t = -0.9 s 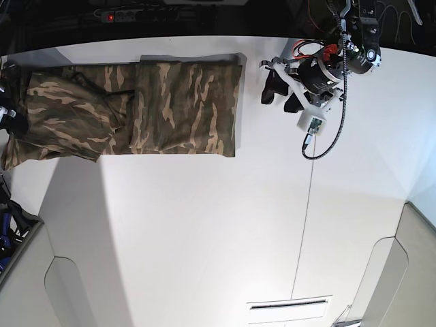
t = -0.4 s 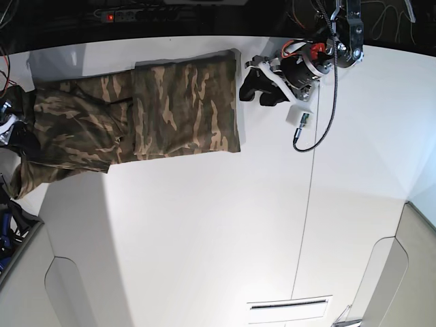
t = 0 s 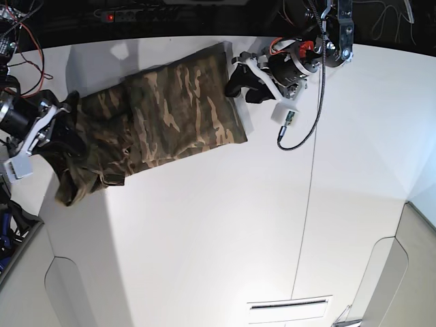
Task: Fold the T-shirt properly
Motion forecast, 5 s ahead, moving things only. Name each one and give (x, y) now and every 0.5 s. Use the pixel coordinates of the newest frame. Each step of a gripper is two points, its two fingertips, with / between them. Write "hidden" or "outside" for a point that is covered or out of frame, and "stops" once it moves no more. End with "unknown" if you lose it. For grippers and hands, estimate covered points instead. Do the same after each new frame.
camouflage T-shirt: (154, 119) (174, 117) (173, 121) (173, 120) (173, 120) (173, 120) (173, 120) (181, 124) (190, 127) (196, 128) (200, 130)
robot's left gripper: (245, 98)/(224, 91) (235, 97)/(214, 89) (235, 100)/(214, 93) (274, 118)/(259, 113) (260, 125)/(258, 124) (176, 86)/(175, 85) (169, 71)/(168, 70) (215, 93)/(214, 92) (240, 165)/(238, 165) (239, 158)/(237, 158) (236, 132)/(234, 132)
robot's right gripper: (79, 156)/(77, 157) (170, 137)/(168, 138) (213, 117)/(199, 129) (204, 136)/(190, 147) (137, 177)/(137, 177) (116, 186)/(116, 186) (130, 211)/(130, 211) (164, 197)/(164, 197) (167, 172)/(167, 172) (167, 155)/(166, 155) (155, 154)/(155, 154)

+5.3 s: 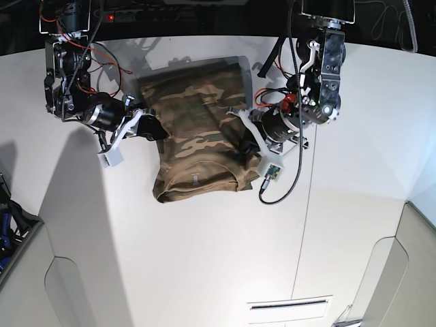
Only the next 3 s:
robot's left gripper: (238, 153)/(237, 152) (248, 170)/(247, 170) (271, 125)/(269, 124) (282, 58)/(281, 57) outside outside outside
robot's right gripper: (164, 135)/(164, 135) (178, 128)/(178, 128) (145, 125)/(145, 125) (127, 83)/(127, 83) (112, 5)/(112, 5) outside outside

